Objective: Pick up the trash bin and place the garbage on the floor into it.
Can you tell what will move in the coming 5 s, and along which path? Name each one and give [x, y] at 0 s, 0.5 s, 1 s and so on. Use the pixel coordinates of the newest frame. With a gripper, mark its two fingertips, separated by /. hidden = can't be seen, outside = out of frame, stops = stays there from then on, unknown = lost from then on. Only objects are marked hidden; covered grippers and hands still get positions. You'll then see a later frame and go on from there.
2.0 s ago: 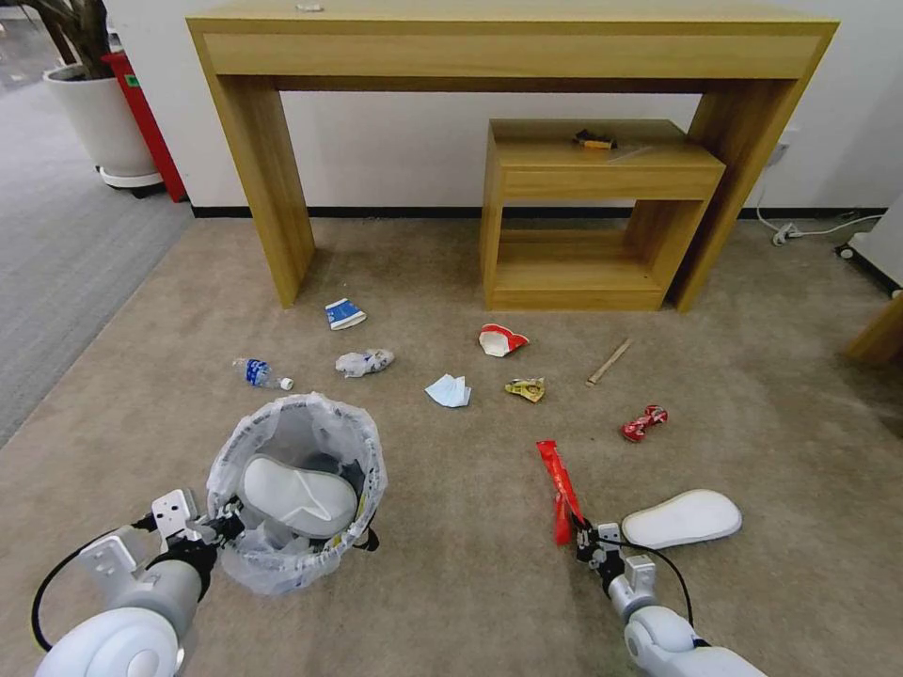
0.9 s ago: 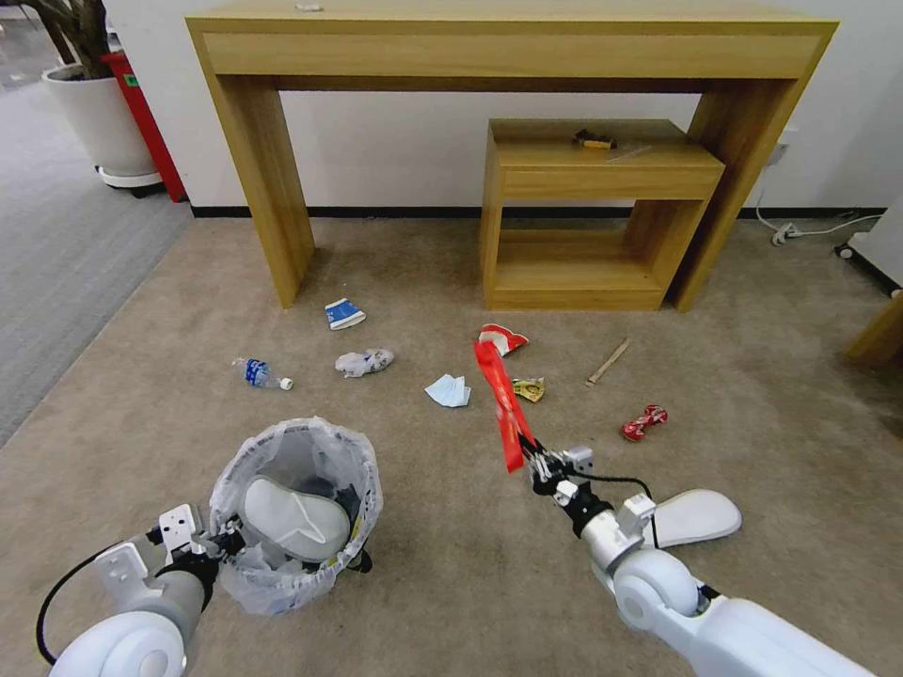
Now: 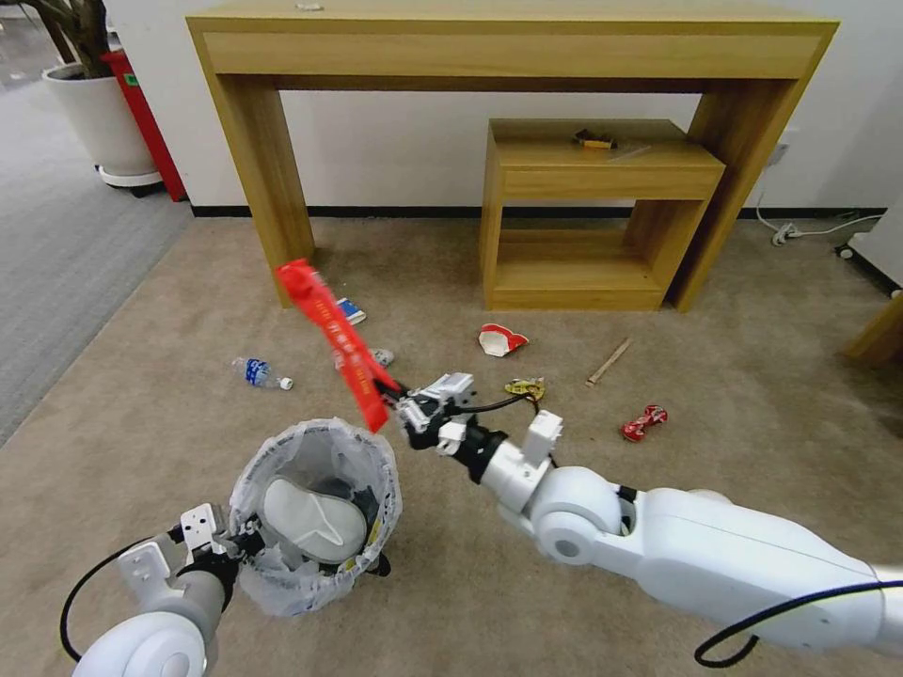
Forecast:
long red wrapper: [339, 343] [310, 396] [310, 436] [333, 473] [344, 509] [336, 512] [341, 513] stops
robot's right gripper: [371, 381]/[370, 382] [342, 431]/[342, 431] [346, 455]/[345, 456] [371, 455]/[347, 476] [408, 376]/[358, 400] [546, 345]/[495, 356] [642, 431]/[589, 432] [696, 493]/[641, 486] [708, 577]/[653, 559] [713, 583]/[657, 563] [709, 554]/[655, 543]

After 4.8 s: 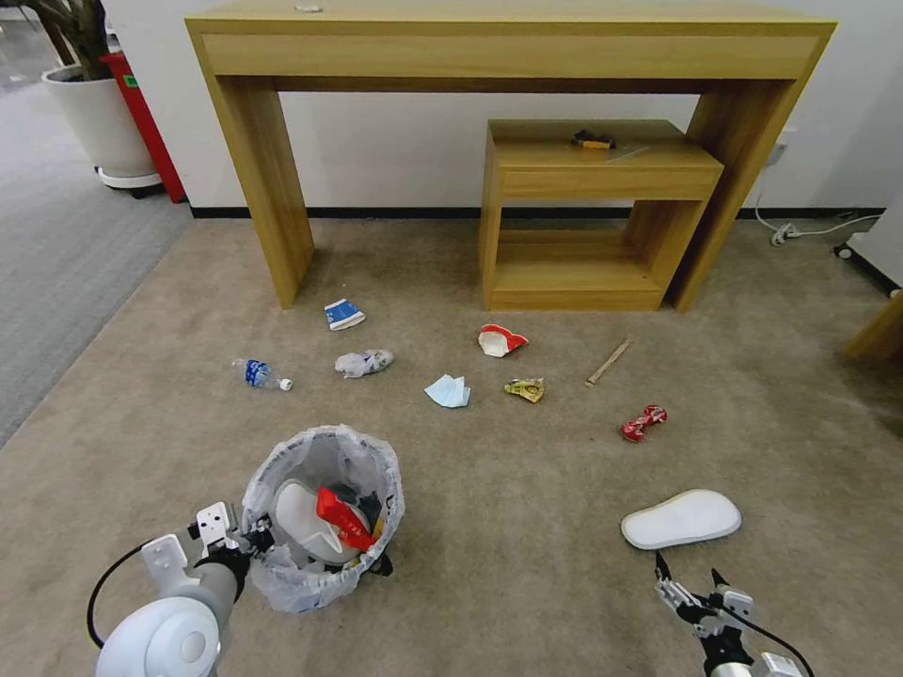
trash bin with white liner: [323, 519] [326, 519] [329, 519] [330, 519] [328, 519] [327, 522] [326, 525] [332, 524] [338, 523] [342, 526] [346, 529]
long red wrapper: [344, 519] [346, 516] [349, 514] [349, 510] [347, 508] [347, 511] [346, 513] [353, 512] [358, 510] [362, 513] [366, 516]
white slipper: [681, 519] [664, 519] [647, 519] [639, 520] [641, 520] [641, 520] [642, 516] [642, 508] [634, 492] [617, 455] [600, 418]
plastic bottle with blue label: [261, 374] [247, 374] [234, 375] stops
robot's left gripper: [271, 518]/[272, 518] [271, 518]/[272, 518] [276, 519]/[276, 519] [278, 520]/[278, 520] [275, 520]/[275, 520] [275, 523]/[275, 523] [271, 525]/[272, 525] [278, 523]/[278, 523] [287, 523]/[287, 523] [285, 527]/[285, 527] [293, 531]/[293, 531]
robot's right gripper: [714, 570]/[658, 554] [699, 544]/[655, 537] [703, 550]/[655, 544] [686, 562]/[635, 551] [672, 565]/[628, 546] [631, 562]/[598, 544] [633, 544]/[604, 525] [635, 522]/[615, 506] [626, 522]/[621, 519] [629, 516]/[629, 516] [605, 478]/[605, 478]

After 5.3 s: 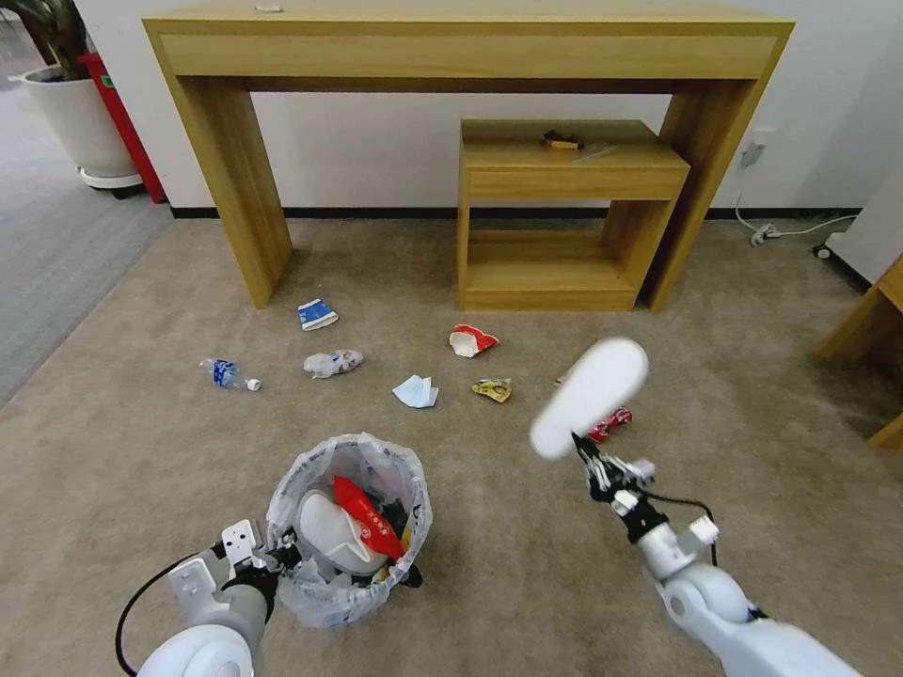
trash bin with white liner: [348, 530] [361, 533] [367, 532] [358, 523] [341, 512] [335, 506] [344, 505] [345, 510] [331, 508] [316, 500] [313, 498]
long red wrapper: [368, 518] [379, 521] [385, 520] [376, 512] [359, 502] [355, 495] [361, 495] [361, 501] [350, 499] [338, 490] [335, 488]
white slipper: [590, 396] [525, 352] [455, 328] [391, 350] [364, 390] [368, 424] [374, 456] [364, 481] [345, 484] [331, 476] [328, 474]
robot's left gripper: [295, 531]/[296, 531] [313, 536]/[313, 536] [315, 530]/[315, 530] [307, 522]/[307, 522] [284, 510]/[284, 510] [286, 506]/[286, 506] [291, 507]/[291, 507] [293, 511]/[293, 511] [277, 512]/[277, 512] [262, 501]/[263, 501] [260, 501]/[260, 500]
robot's right gripper: [574, 434]/[573, 434] [519, 402]/[519, 402] [448, 387]/[448, 387] [389, 405]/[389, 405] [376, 451]/[375, 451] [387, 472]/[387, 473] [401, 467]/[384, 497] [409, 443]/[374, 496] [536, 329]/[488, 348] [653, 352]/[600, 359] [689, 367]/[634, 371]

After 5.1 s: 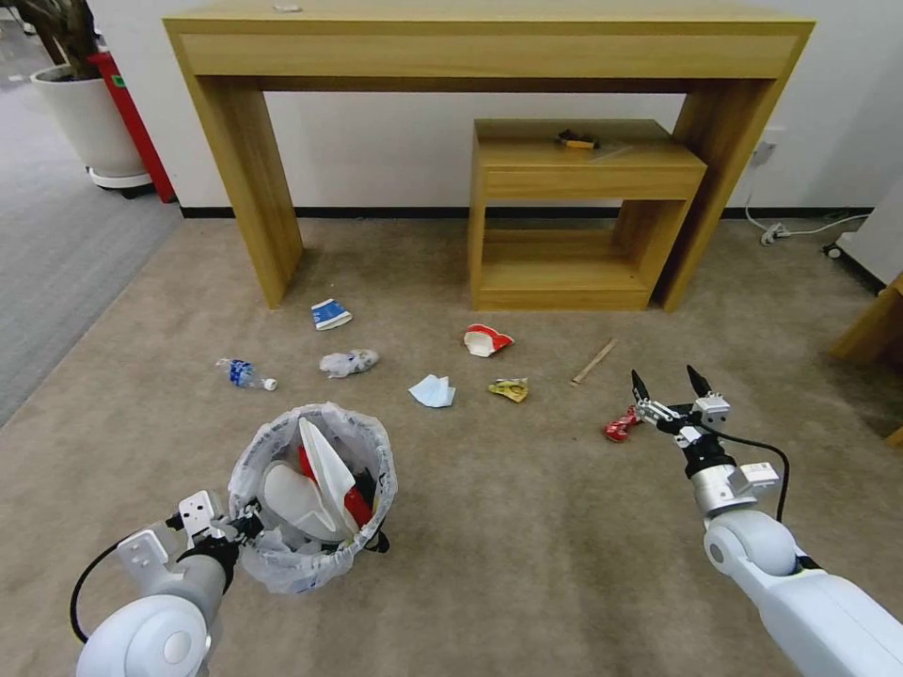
plastic bottle with blue label: [246, 374] [304, 372] [358, 372] [410, 372] [432, 372] [433, 382] [433, 397] [433, 413] [449, 416] [468, 416] [484, 420]
robot's right gripper: [690, 369]/[635, 374] [691, 373]/[636, 380] [687, 373]/[632, 380] [678, 376]/[624, 383] [677, 376]/[621, 386] [675, 377]/[620, 389] [670, 379]/[615, 391] [664, 376]/[610, 388] stops

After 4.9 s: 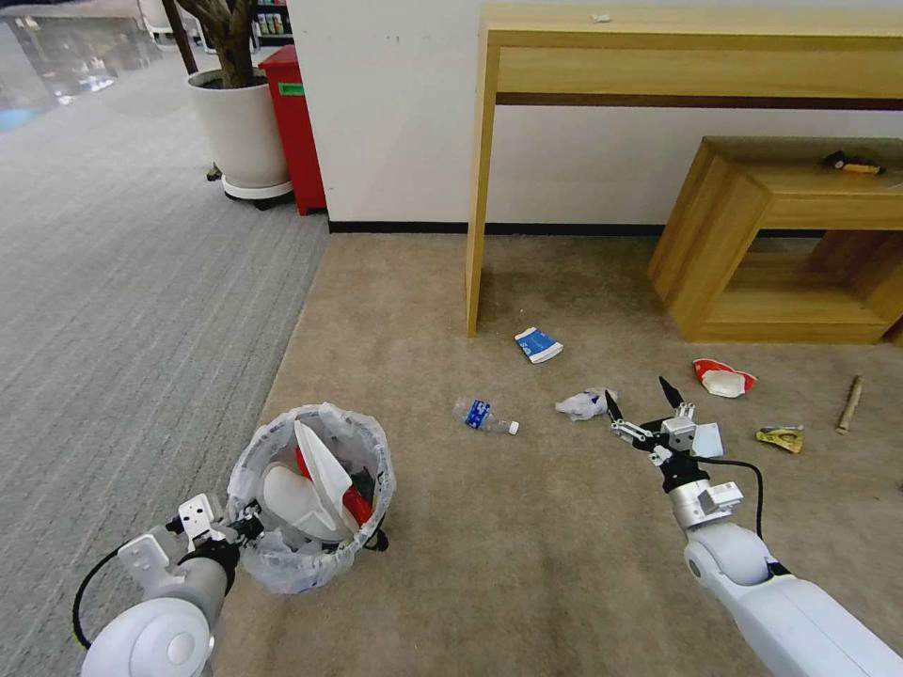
trash bin with white liner: [310, 498] [312, 497] [313, 496] [319, 496] [339, 497] [348, 495] [343, 493] [338, 491] [339, 489] [334, 490] [331, 489]
long red wrapper: [333, 487] [334, 485] [336, 484] [340, 485] [359, 485] [367, 483] [363, 481] [358, 479] stops
white slipper: [323, 474] [325, 472] [327, 471] [332, 473] [351, 474] [360, 472] [355, 469] [350, 467] stops
plastic bottle with blue label: [484, 416] [484, 435] [484, 454] [483, 451] [483, 450] [483, 450] [483, 450] [483, 450] [483, 450] [485, 445] [486, 442]
robot's left gripper: [260, 503]/[260, 503] [261, 502]/[262, 502] [263, 502]/[263, 502] [268, 502]/[268, 502] [295, 501]/[295, 500] [301, 499]/[302, 498] [292, 498]/[292, 498] [283, 496]/[283, 496] [290, 495]/[290, 495] [282, 496]/[282, 496] [281, 495]/[281, 495]
robot's right gripper: [662, 380]/[607, 394] [656, 380]/[603, 394] [654, 382]/[601, 395] [618, 404]/[573, 425] [585, 424]/[547, 449] [563, 440]/[533, 470] [544, 445]/[520, 474] [517, 441]/[493, 473] [522, 450]/[499, 483] [520, 457]/[495, 486] [520, 461]/[499, 484]

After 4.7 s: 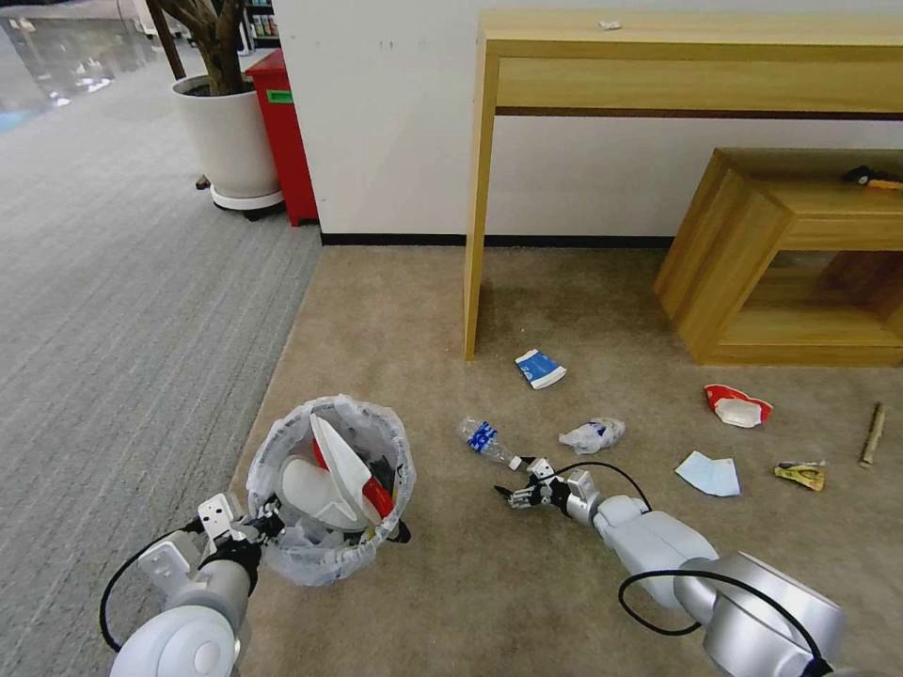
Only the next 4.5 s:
trash bin with white liner: [330, 491] [332, 488] [336, 485] [340, 491] [338, 501] [337, 502] [333, 499] [329, 496] [327, 494] [310, 487]
plastic bottle with blue label: [487, 441] [485, 443] [485, 443] [483, 429] [499, 390] [446, 319] [361, 299] [310, 331] [275, 364] [286, 415]
robot's right gripper: [524, 459]/[498, 487] [518, 462]/[500, 481] [513, 467]/[506, 475] [511, 456]/[504, 463] [534, 425]/[526, 434] [487, 359]/[479, 369] [403, 339]/[395, 352] [365, 378]/[356, 392] [337, 417]/[329, 433] [345, 455]/[338, 472]

